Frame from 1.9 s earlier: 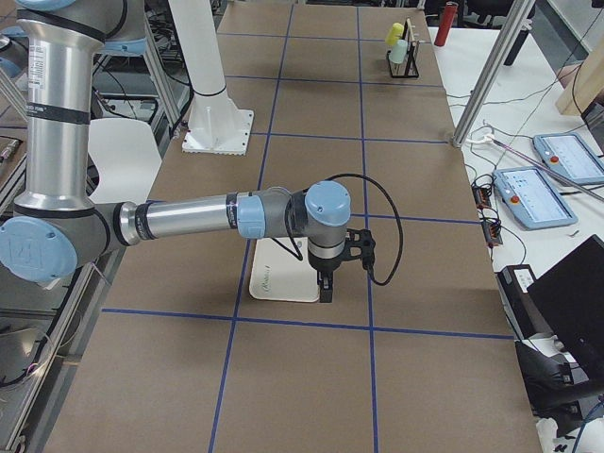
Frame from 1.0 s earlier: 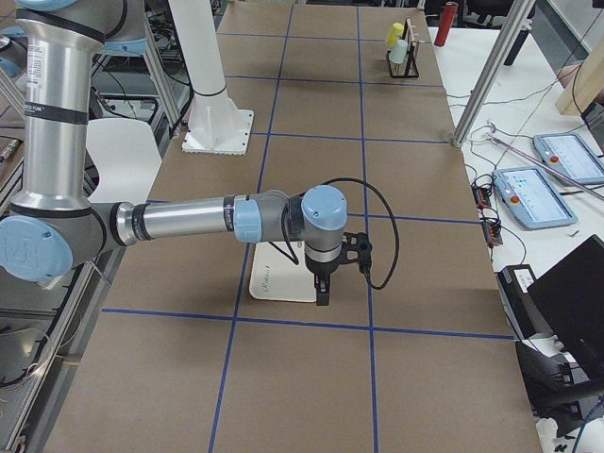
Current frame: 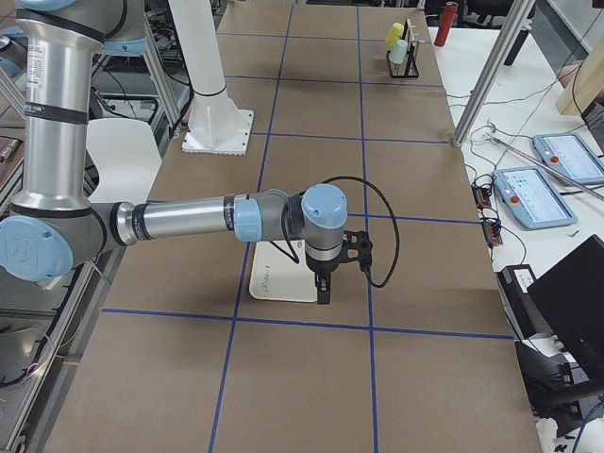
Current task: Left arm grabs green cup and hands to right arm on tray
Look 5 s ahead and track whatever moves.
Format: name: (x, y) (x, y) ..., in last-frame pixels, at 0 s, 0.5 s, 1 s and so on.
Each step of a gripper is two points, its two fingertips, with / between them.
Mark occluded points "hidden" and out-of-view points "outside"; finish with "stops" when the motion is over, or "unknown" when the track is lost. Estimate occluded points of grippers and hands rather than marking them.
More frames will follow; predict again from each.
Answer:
pale green cup: (398, 52) (398, 52) (398, 52) (398, 52) (398, 52) (398, 52) (398, 52) (398, 52) (398, 52) (397, 48) (397, 37)
robot's left gripper: outside outside (348, 3)/(348, 9) (367, 19)/(367, 28) (381, 33)/(381, 43) (388, 40)/(388, 50) (393, 43)/(393, 53) (398, 44)/(399, 55) (398, 45)/(399, 55) (398, 47)/(399, 55) (402, 38)/(403, 46)
robot's right gripper: (321, 267)/(323, 299) (324, 267)/(328, 299) (323, 263)/(330, 293) (321, 261)/(330, 290) stops

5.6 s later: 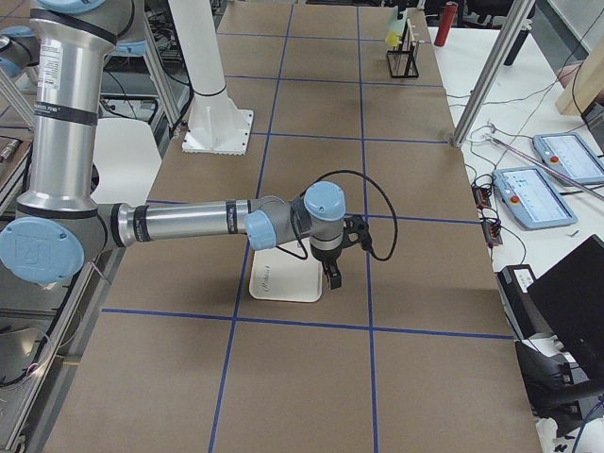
pale green cup: (397, 23) (376, 34) (359, 41) (353, 43) (346, 44) (340, 44) (335, 40) (330, 36) (327, 36) (325, 37) (324, 42)
robot's left gripper: (396, 15)/(398, 22) (376, 17)/(382, 21) (353, 43)/(362, 43) (342, 50)/(352, 46) (337, 50)/(349, 41) (335, 43)/(349, 32) (332, 39)/(347, 28) (323, 36)/(339, 26) (318, 38)/(334, 28) (317, 39)/(333, 29) (316, 42)/(332, 33)
robot's right gripper: (322, 256)/(332, 284) (332, 243)/(343, 270) (347, 207)/(356, 233) (350, 156)/(352, 184) (348, 110)/(345, 138) (343, 76)/(338, 104) (332, 56)/(326, 81) (334, 47)/(327, 72) (331, 45)/(325, 68) (326, 45)/(321, 63) (323, 47)/(320, 58)

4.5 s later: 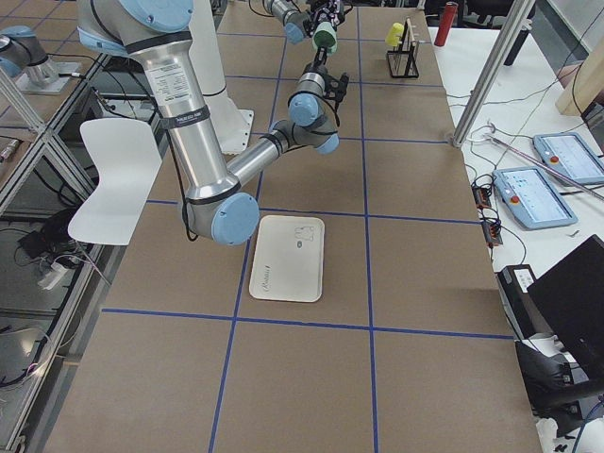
pale green cup: (325, 37) (324, 42) (324, 46) (324, 49) (326, 74) (328, 109) hidden (328, 204) (312, 224) (298, 241) (290, 246)
robot's left gripper: (317, 39)/(333, 29) (316, 43)/(332, 33) (314, 45)/(332, 35) (314, 40)/(337, 25) (331, 32)/(350, 16) (352, 25)/(368, 15) (363, 23)/(377, 17) stops
robot's right gripper: (326, 45)/(321, 63) (323, 47)/(320, 58) (321, 52)/(321, 53) (321, 53)/(321, 54) (327, 78)/(326, 79) (328, 144)/(328, 146) (335, 189)/(335, 190) (325, 216)/(325, 217) (305, 246)/(305, 247) (296, 251)/(296, 252) (292, 252)/(292, 253)

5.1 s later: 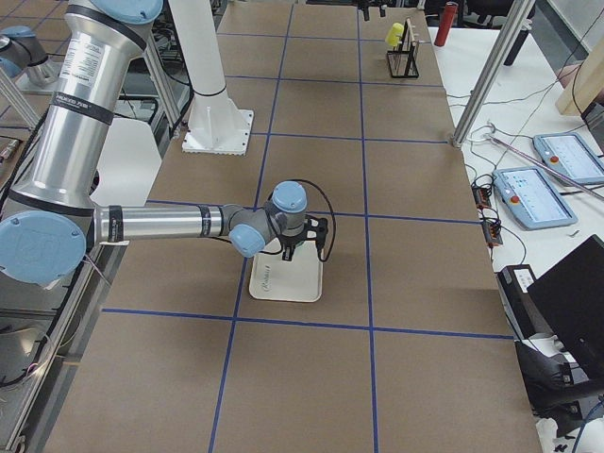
robot's left gripper: (367, 23)/(381, 19) (367, 23)/(381, 19) (369, 18)/(382, 14) (368, 6)/(375, 7) outside/(355, 1) outside stops
robot's right gripper: (291, 252)/(291, 253) (289, 254)/(289, 255) (297, 237)/(293, 259) (313, 234)/(310, 262) (324, 246)/(325, 276) (332, 247)/(335, 277) (334, 245)/(338, 274) (338, 242)/(342, 271) stops

